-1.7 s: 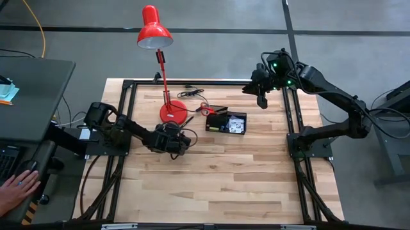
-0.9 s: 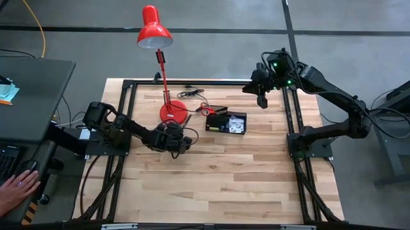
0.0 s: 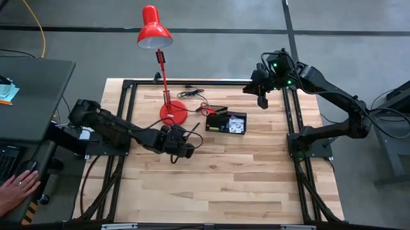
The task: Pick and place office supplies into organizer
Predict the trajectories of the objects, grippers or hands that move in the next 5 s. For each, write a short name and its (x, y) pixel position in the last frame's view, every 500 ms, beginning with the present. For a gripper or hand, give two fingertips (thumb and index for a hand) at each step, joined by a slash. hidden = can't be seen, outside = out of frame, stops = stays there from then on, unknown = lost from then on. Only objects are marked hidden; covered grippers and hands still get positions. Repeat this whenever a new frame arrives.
black pen: (191, 132) (197, 139) (202, 146) (208, 153) (213, 159) stops
human hand: (14, 175)/(29, 171) (15, 174)/(28, 168) (15, 173)/(28, 165) stops
robot's left gripper: (187, 138)/(187, 138) (185, 130)/(185, 130) (193, 113)/(193, 113) (201, 109)/(201, 109) (204, 120)/(204, 120) (204, 142)/(204, 145) (189, 158)/(192, 162) (174, 162)/(174, 163) (160, 179)/(161, 180) (154, 185)/(155, 186) (153, 187)/(153, 188)
robot's right gripper: (243, 92)/(243, 90) (243, 90)/(243, 88) (252, 85)/(252, 84) (257, 82)/(257, 81) (258, 96)/(258, 94) (253, 119)/(252, 117) (236, 133)/(237, 131) (217, 159)/(219, 156) (210, 160)/(213, 159) (213, 160)/(216, 160) (211, 157)/(217, 157)

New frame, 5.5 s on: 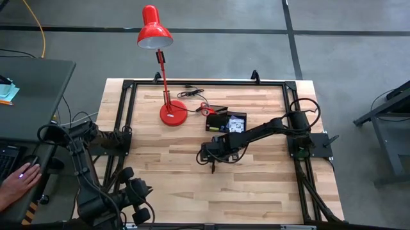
black pen: (213, 159) (216, 159) (219, 160) (219, 160) (221, 160) (221, 160) (221, 160) (219, 153) (217, 141) (214, 129) (214, 120)
robot's right gripper: (212, 160)/(217, 160) (218, 161)/(223, 161) (220, 159)/(225, 158) (218, 157)/(223, 156) (218, 158)/(223, 157) (222, 158)/(225, 157) (221, 158)/(222, 158) (218, 158)/(219, 158) (213, 152)/(214, 152) (209, 130)/(210, 130) (211, 111)/(212, 110)

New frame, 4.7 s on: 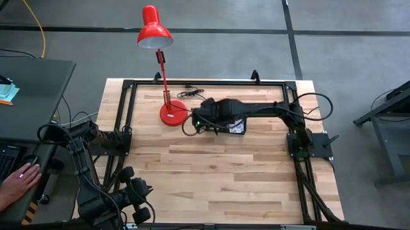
black pen: (213, 125) (214, 117) (215, 109) (214, 106) (213, 103) (211, 100) (205, 98) stops
robot's left gripper: (152, 188)/(152, 189) (150, 188)/(150, 189) (149, 188)/(150, 190) (149, 189)/(149, 190) (149, 189)/(149, 190) (149, 188)/(150, 190) (149, 188)/(150, 190) (157, 181)/(158, 182) (181, 139)/(182, 140) (205, 105)/(209, 108) (209, 91)/(212, 93)
robot's right gripper: (211, 119)/(211, 118) (212, 106)/(212, 105) (212, 93)/(212, 93) (212, 87)/(213, 87) (216, 83)/(217, 83) (214, 87)/(214, 87) (217, 96)/(217, 96) (217, 98)/(218, 98) (219, 81)/(222, 79) (231, 76)/(234, 73) (236, 72)/(240, 70)

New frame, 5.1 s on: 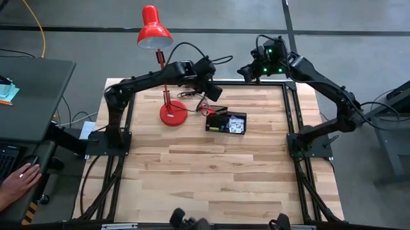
black pen: (203, 99) (203, 99) (203, 99) (203, 99) (203, 99) (203, 99) (204, 98) (204, 98) (210, 90) (218, 93) (226, 99)
robot's left gripper: (210, 91)/(213, 92) (206, 89)/(211, 92) (206, 89)/(211, 92) (204, 90)/(209, 93) (203, 93)/(209, 96) (204, 94)/(208, 96) (203, 94)/(206, 96) (206, 94)/(206, 95) (212, 86)/(212, 87) (225, 82)/(225, 82) (233, 93)/(233, 93)
robot's right gripper: (237, 72)/(240, 70) (236, 75)/(239, 73) (233, 80)/(236, 77) (232, 80)/(235, 77) (232, 80)/(234, 77) (231, 78)/(234, 75) (231, 78)/(233, 75) (231, 78)/(234, 75) (231, 78)/(234, 75) (248, 62)/(252, 60) (258, 59)/(262, 56)

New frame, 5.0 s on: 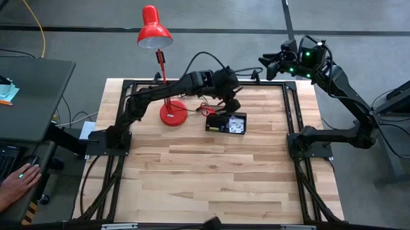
black pen: (226, 99) (224, 93) (223, 87) (212, 82) (218, 90) (223, 98) (224, 102) (224, 105) (222, 109) stops
robot's left gripper: (233, 93)/(233, 93) (237, 92)/(237, 92) (226, 86)/(226, 86) (208, 78)/(208, 78) (207, 90)/(207, 90) (224, 94)/(224, 94) (231, 102)/(231, 102) (229, 103)/(229, 103) (226, 106)/(227, 109) (226, 103)/(227, 108) (202, 109)/(202, 109)
robot's right gripper: (258, 59)/(262, 56) (257, 62)/(261, 59) (257, 60)/(261, 57) (258, 60)/(261, 57) (258, 58)/(261, 55) (257, 60)/(260, 57) (256, 62)/(260, 59) (254, 65)/(258, 61) (254, 65)/(258, 61) (256, 65)/(260, 61) (280, 81)/(280, 80)

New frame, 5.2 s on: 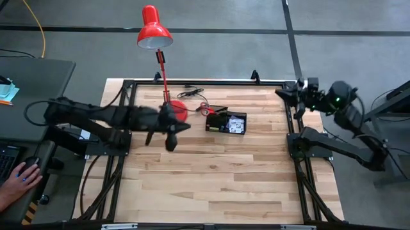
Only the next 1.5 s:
robot's left gripper: (192, 123)/(192, 123) (177, 136)/(177, 136) (172, 141)/(172, 141) (173, 135)/(173, 135)
robot's right gripper: (273, 90)/(273, 90) (252, 114)/(252, 114) (249, 127)/(249, 127) (250, 119)/(250, 119)

